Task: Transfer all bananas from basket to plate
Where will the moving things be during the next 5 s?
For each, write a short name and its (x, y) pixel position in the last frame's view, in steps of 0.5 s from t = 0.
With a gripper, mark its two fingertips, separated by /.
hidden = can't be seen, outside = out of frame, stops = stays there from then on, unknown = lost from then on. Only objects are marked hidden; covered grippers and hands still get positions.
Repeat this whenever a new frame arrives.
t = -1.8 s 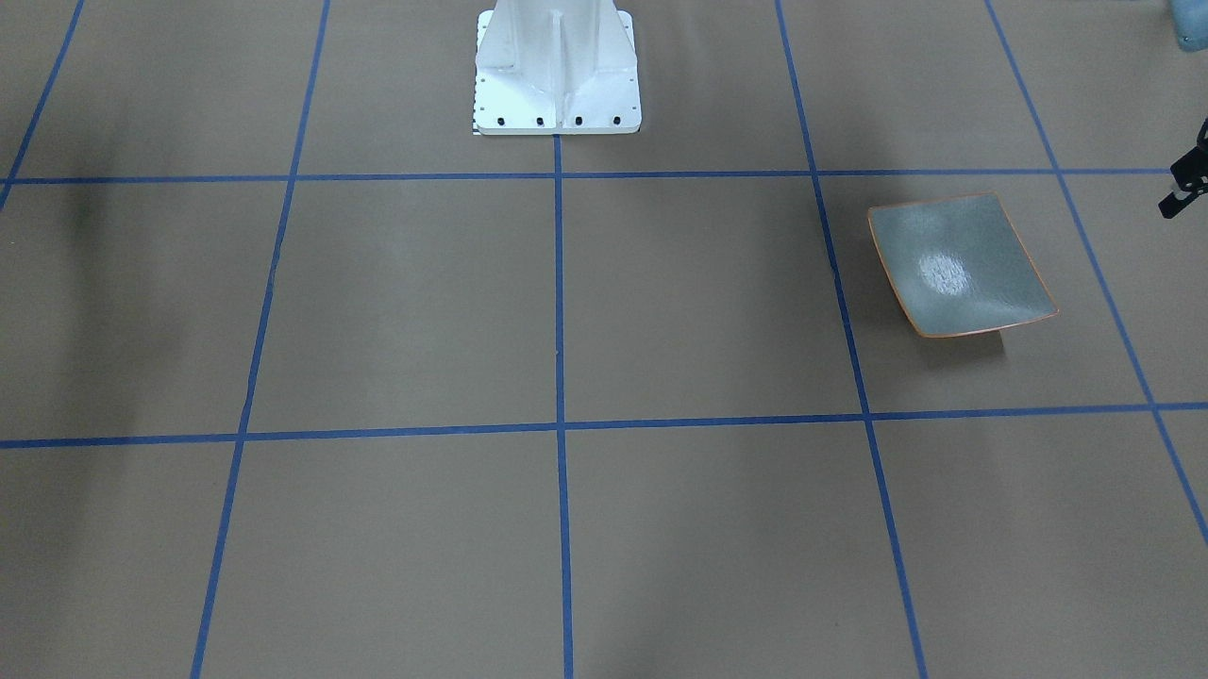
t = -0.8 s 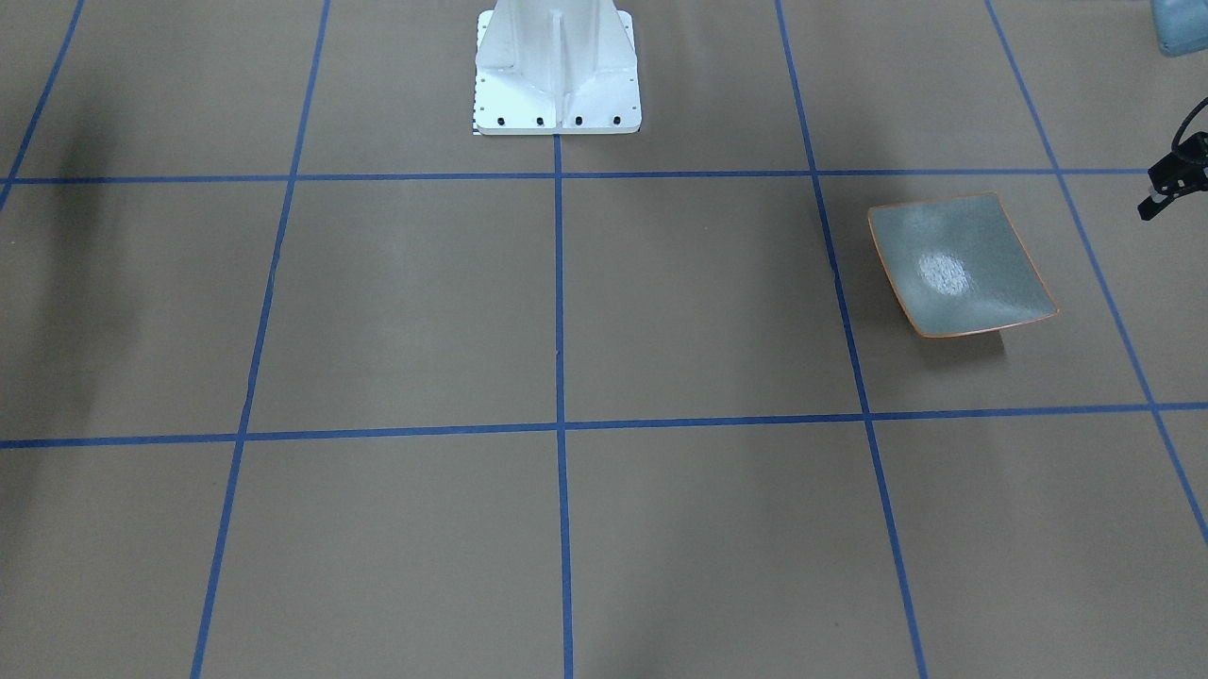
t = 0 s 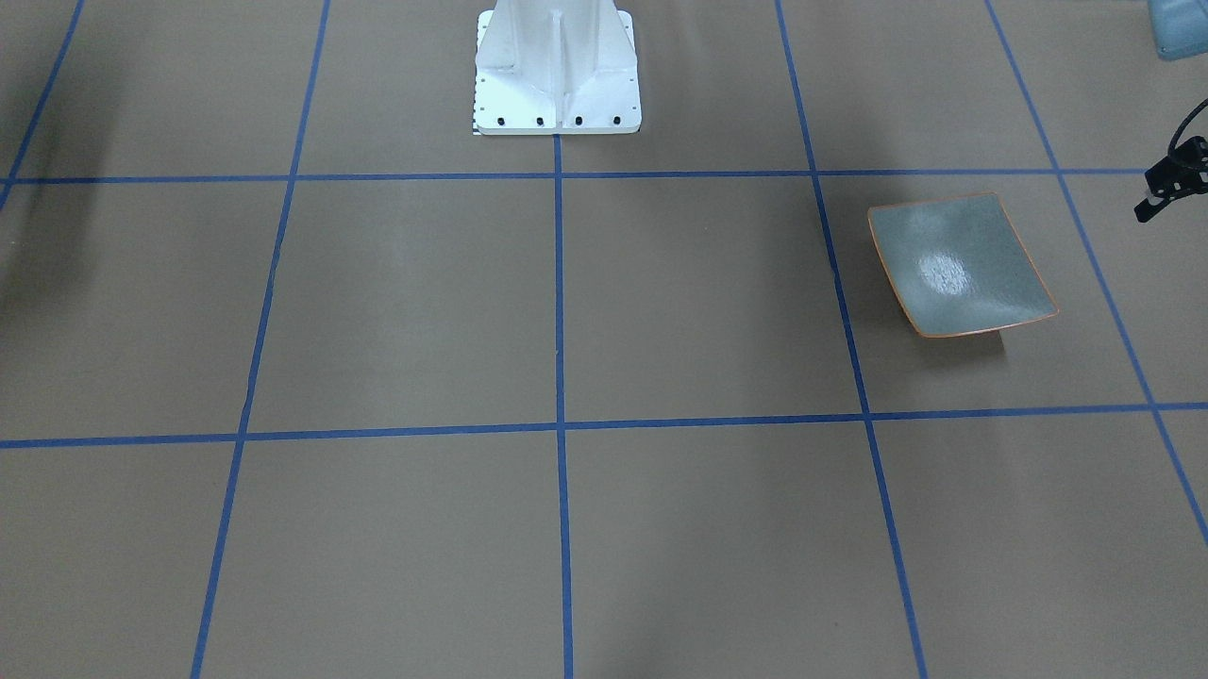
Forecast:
yellow banana: hidden hidden hidden hidden hidden hidden (26, 405) (143, 386) (307, 358) (471, 331) (497, 326)
robot's left gripper: outside/(1140, 218) outside/(1139, 218) outside/(1139, 218) outside/(1139, 217) outside/(1139, 217) (1170, 246)/(1099, 231) (1005, 295)/(935, 280) (792, 320)/(723, 305) (707, 334)/(638, 330) (645, 333)/(574, 334) (610, 345)/(539, 350)
robot's right gripper: outside outside outside outside outside outside outside (218, 342)/(183, 352) (375, 301)/(343, 312) (466, 275)/(438, 286) (495, 269)/(467, 280)

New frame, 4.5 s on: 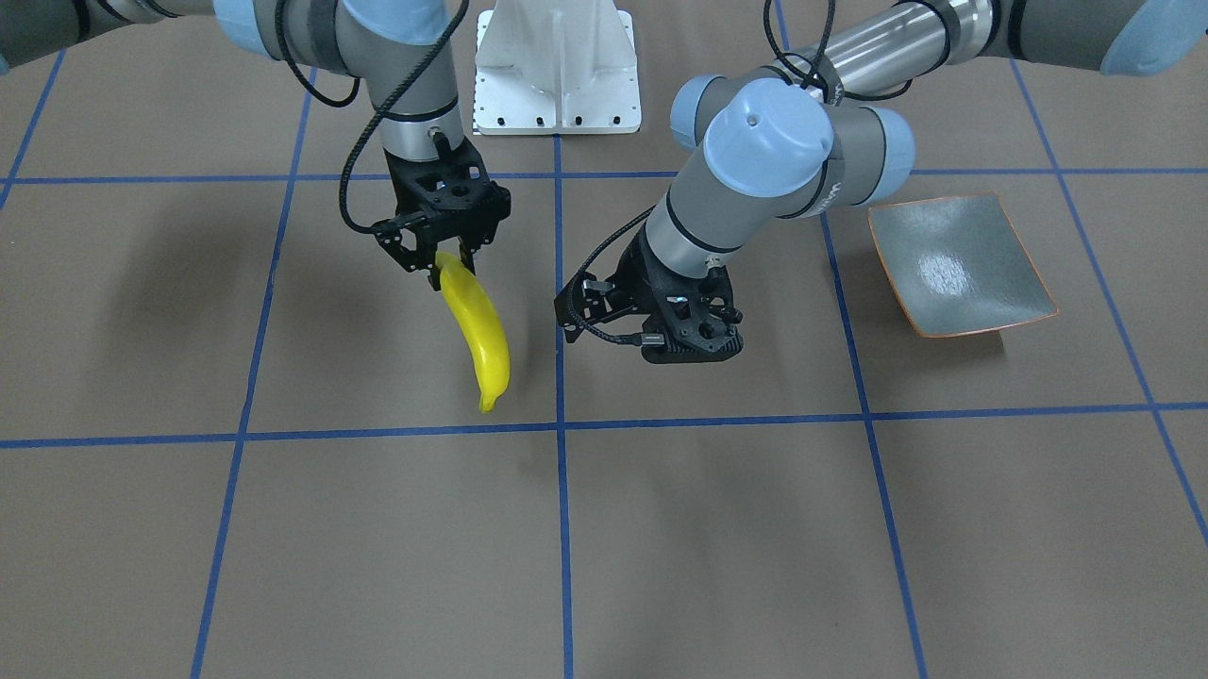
yellow banana: (476, 330) (498, 326) (520, 322) (560, 315) (616, 304) (672, 294) (762, 281) (883, 268) (962, 261) (960, 268) (957, 275)
robot's left gripper: (644, 333)/(573, 334) (610, 345)/(539, 350) (589, 331)/(520, 339) (573, 323)/(512, 330) (552, 323)/(523, 327) (622, 313)/(596, 316) (812, 290)/(788, 288) (939, 271)/(915, 268) (980, 269)/(956, 267) (996, 272)/(957, 270) (1017, 272)/(960, 268)
robot's right gripper: (468, 275)/(439, 286) (495, 269)/(468, 280) (508, 265)/(481, 276) (513, 264)/(486, 275) (514, 261)/(478, 276) (458, 245)/(388, 268) (359, 276)/(277, 288) (308, 292)/(222, 300) (298, 297)/(212, 303) (292, 300)/(205, 306) (257, 308)/(166, 314)

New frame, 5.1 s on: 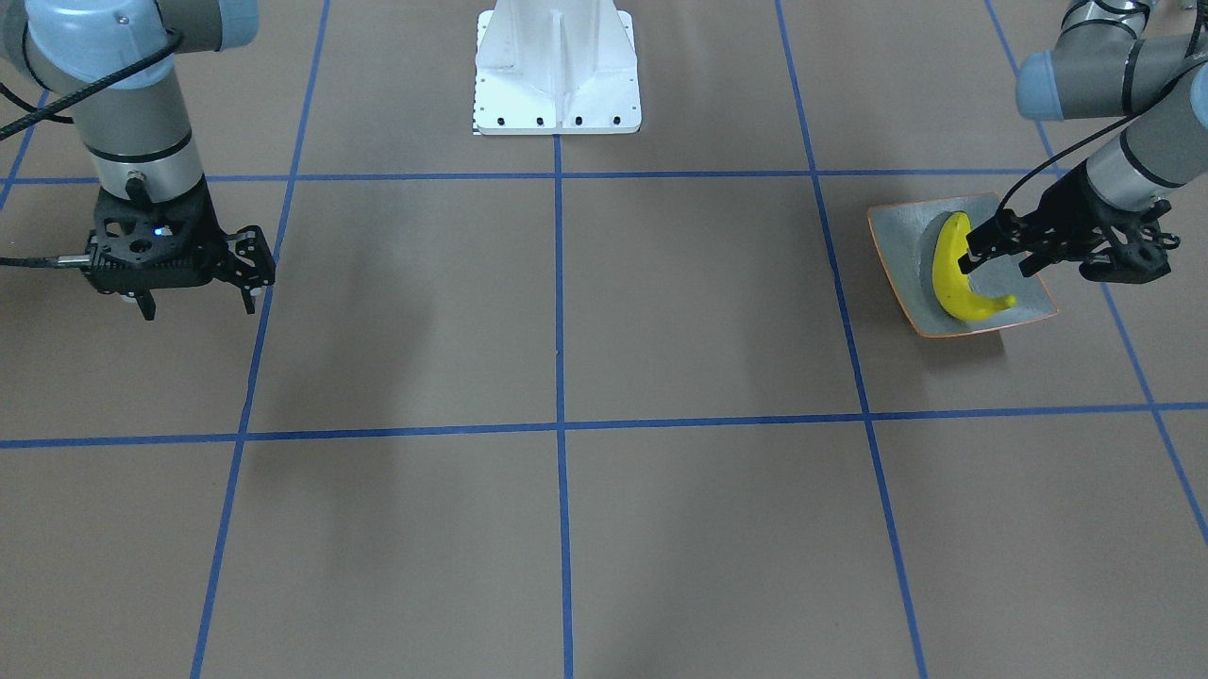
robot's right gripper: (246, 309)/(154, 315) (107, 323)/(10, 329) outside outside outside outside outside outside outside outside outside

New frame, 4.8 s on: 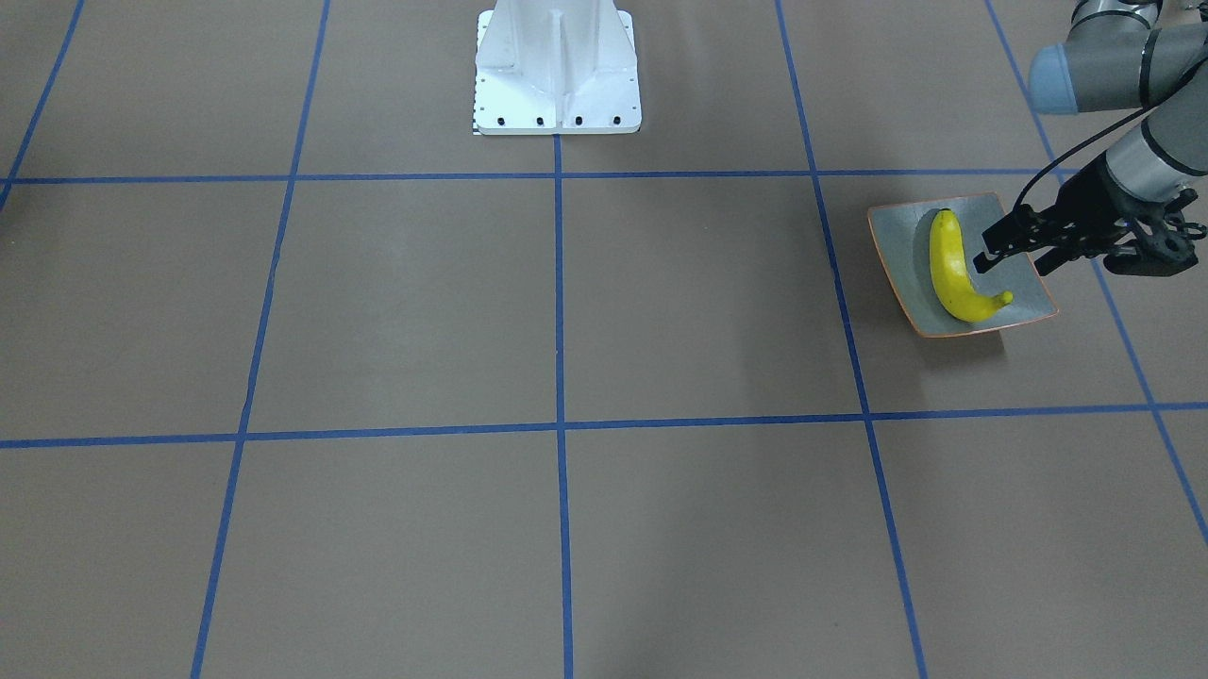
yellow banana: hidden hidden hidden hidden hidden hidden hidden (4, 268) (161, 304) (294, 313) (385, 290)
robot's left gripper: (1035, 271)/(978, 268) (1035, 271)/(977, 268) (1035, 270)/(978, 267) (1036, 268)/(978, 264) (1036, 268)/(978, 263) (1032, 268)/(974, 264) (1005, 282)/(948, 274) (945, 310)/(884, 297) (810, 311)/(746, 285) (729, 295)/(666, 258) (641, 257)/(583, 211)
robot's right gripper: outside outside outside outside outside outside outside outside (115, 345)/(89, 347) (322, 326)/(296, 327) (400, 301)/(375, 303)

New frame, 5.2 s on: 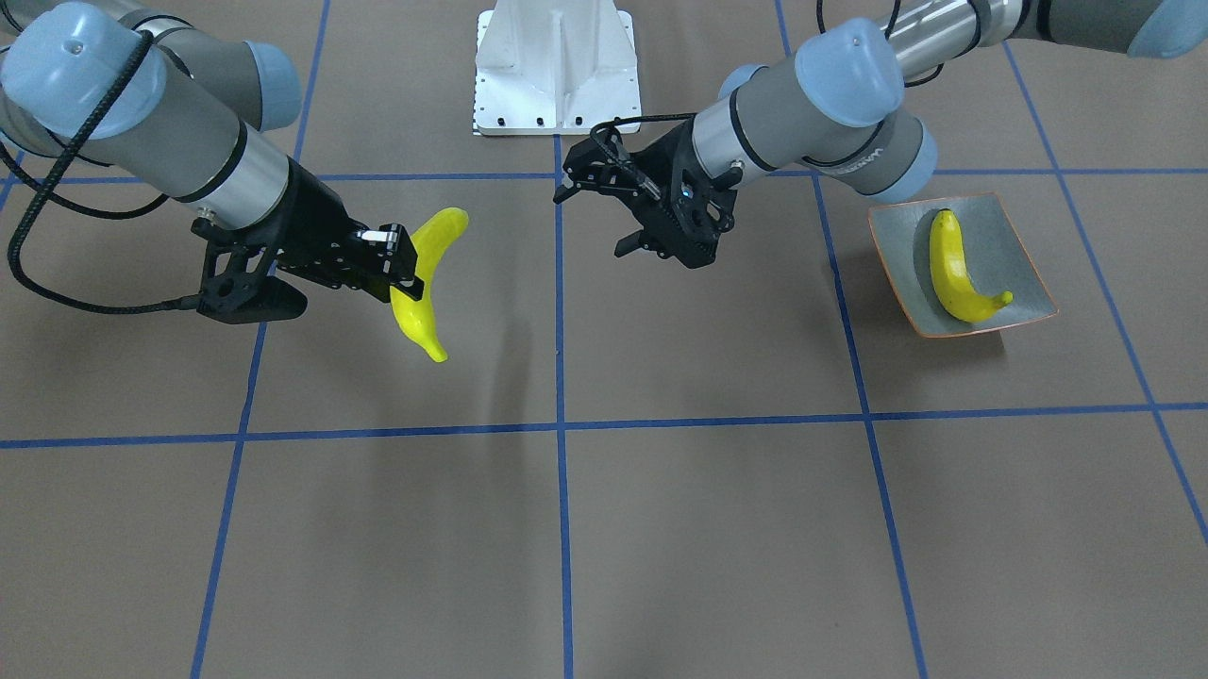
yellow banana: (421, 281) (452, 268) (484, 255) (515, 242) (522, 244) (578, 266) (709, 321) (794, 357) (879, 394) (943, 388) (1001, 370)
robot's left gripper: (614, 247)/(559, 198) (551, 222)/(499, 168) (538, 220)/(486, 166) (531, 217)/(486, 170) (514, 205)/(493, 185) (552, 227)/(531, 209) (702, 281)/(682, 268) (775, 310)/(754, 300) (850, 365)/(826, 354) (916, 378)/(889, 370) (989, 338)/(957, 334)
robot's right gripper: (422, 291)/(395, 294) (489, 264)/(462, 269) (513, 250)/(486, 256) (517, 243)/(490, 248) (519, 239)/(483, 247) (487, 228)/(418, 244) (423, 272)/(355, 279) (403, 295)/(335, 298) (410, 302)/(342, 304) stops

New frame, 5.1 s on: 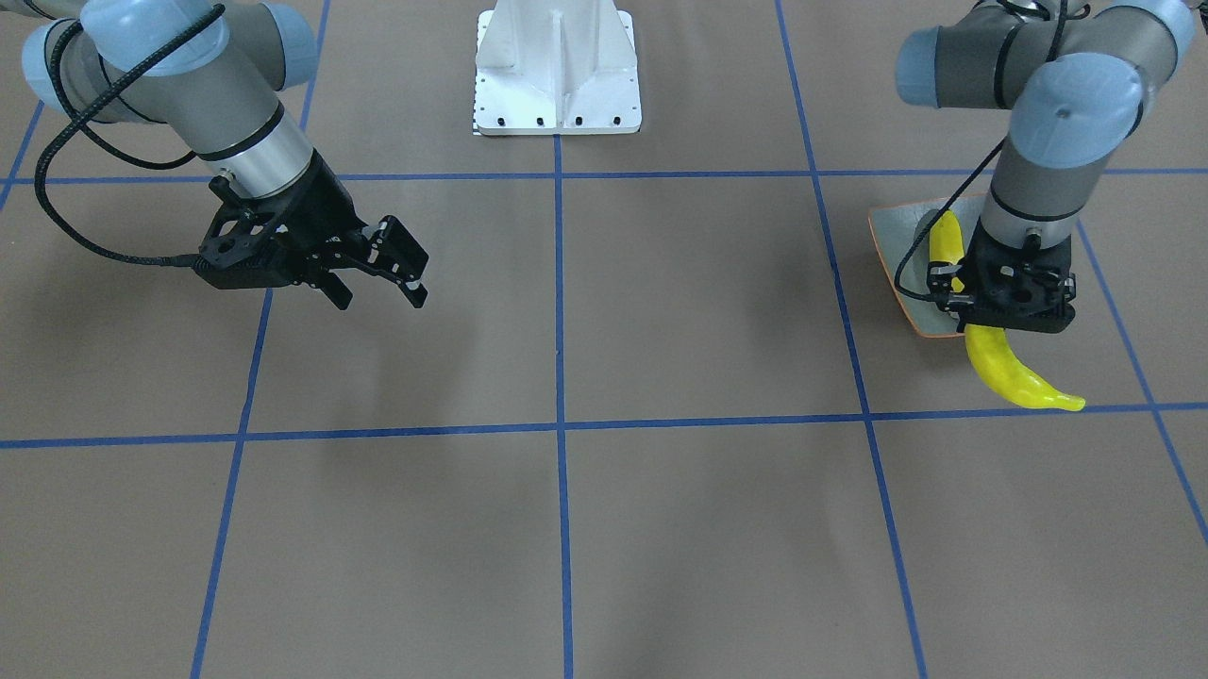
yellow banana: (1008, 368) (988, 330) (968, 293) (948, 255) (943, 257) stops
robot's left gripper: (992, 332)/(960, 328) (978, 273)/(948, 272) (954, 238)/(926, 238) (949, 229)/(923, 229) (947, 228)/(921, 227) (959, 227)/(895, 225) (930, 233)/(860, 227) (876, 249)/(804, 239) (900, 254)/(826, 241) (937, 258)/(863, 247) (941, 258)/(867, 247)
robot's right gripper: (420, 302)/(351, 304) (423, 301)/(354, 303) (424, 300)/(355, 303) (424, 301)/(355, 303) (424, 300)/(356, 303) (425, 298)/(357, 301) (396, 298)/(328, 300) (263, 323)/(194, 318) (59, 309)/outside outside outside

